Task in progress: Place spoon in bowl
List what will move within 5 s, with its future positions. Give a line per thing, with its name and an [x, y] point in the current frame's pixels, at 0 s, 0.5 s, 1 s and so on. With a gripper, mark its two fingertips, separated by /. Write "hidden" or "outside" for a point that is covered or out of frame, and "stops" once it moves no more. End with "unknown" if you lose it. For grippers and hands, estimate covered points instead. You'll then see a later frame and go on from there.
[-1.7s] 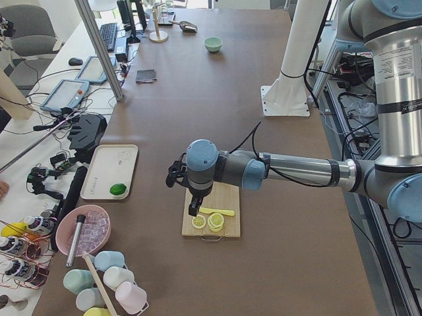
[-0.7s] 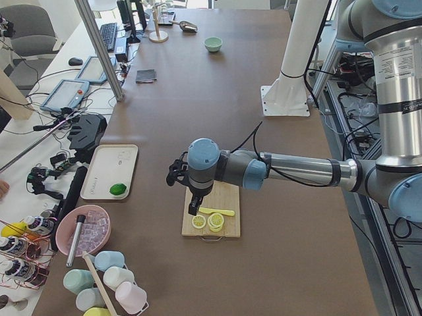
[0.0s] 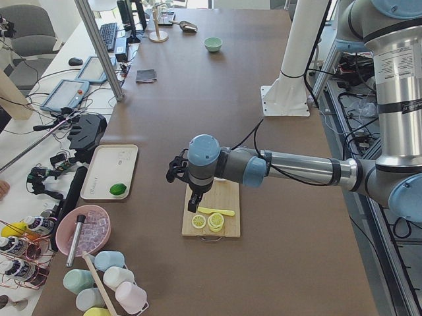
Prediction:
green bowl: [213, 44] [213, 44] [213, 44] [213, 44] [213, 44] [213, 44] [213, 44] [211, 45] [210, 48] [213, 61] [218, 77]
robot's left gripper: [194, 208]/[203, 187] [197, 211]/[205, 190] [195, 210]/[203, 189] [196, 201]/[201, 180] [198, 198]/[202, 177] [196, 198]/[200, 178] [195, 196]/[199, 176] [196, 196]/[199, 176] [202, 188]/[203, 170] [206, 180]/[206, 165] [209, 180]/[209, 168]
robot's right gripper: [217, 1]/outside [219, 1]/outside [218, 6]/[217, 3] [213, 17]/[213, 14] [211, 28]/[211, 24] [211, 37]/[210, 32] [212, 42]/[211, 38] [212, 43]/[212, 42] [211, 46]/[211, 46] [215, 61]/[215, 61] [222, 75]/[222, 75]

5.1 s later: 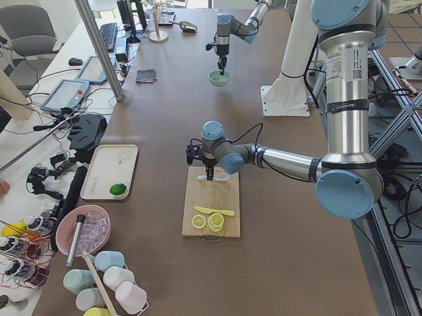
green bowl: [219, 78] [224, 85] [226, 88] [227, 89] hidden hidden hidden hidden [226, 94] stops
white spoon: [216, 177] [216, 177] [215, 175] [214, 168] [210, 142] [207, 116] [210, 101] [216, 90] [219, 87] [220, 92] [222, 95]
robot's left gripper: [209, 180]/[209, 168] [209, 183]/[209, 172] [209, 180]/[209, 176] [208, 171]/[208, 168] [203, 150]/[203, 148] [202, 122]/[202, 119] [208, 98]/[208, 96] [213, 89]/[212, 87] [215, 89]/[214, 86] [214, 91]/[213, 83] [216, 90]/[214, 78]
robot's right gripper: [222, 76]/[222, 76] [227, 83]/[227, 83] [230, 86]/[230, 86] [230, 87]/[230, 87] [227, 87]/[229, 85] [219, 70]/[223, 66] [214, 55]/[217, 51] [211, 47]/[213, 42] [211, 44]/[212, 39] [211, 43]/[213, 38] [210, 40]/[212, 35]

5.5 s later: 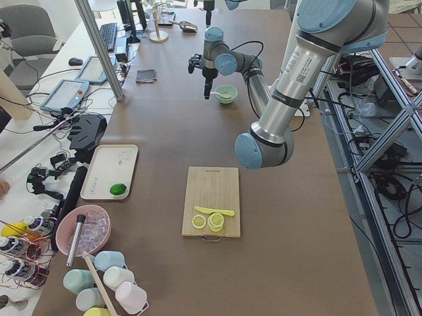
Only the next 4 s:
robot's left gripper: [205, 102]/[208, 90] [189, 139]/[199, 126] [182, 186]/[195, 169] [195, 208]/[205, 187] [193, 204]/[204, 184] [193, 204]/[204, 184] [194, 205]/[205, 184] [193, 206]/[204, 186] [188, 213]/[201, 194]
robot's right gripper: [208, 30]/[209, 25] [209, 17]/[209, 12] [212, 7]/[212, 3] [214, 5]/[213, 1] stops

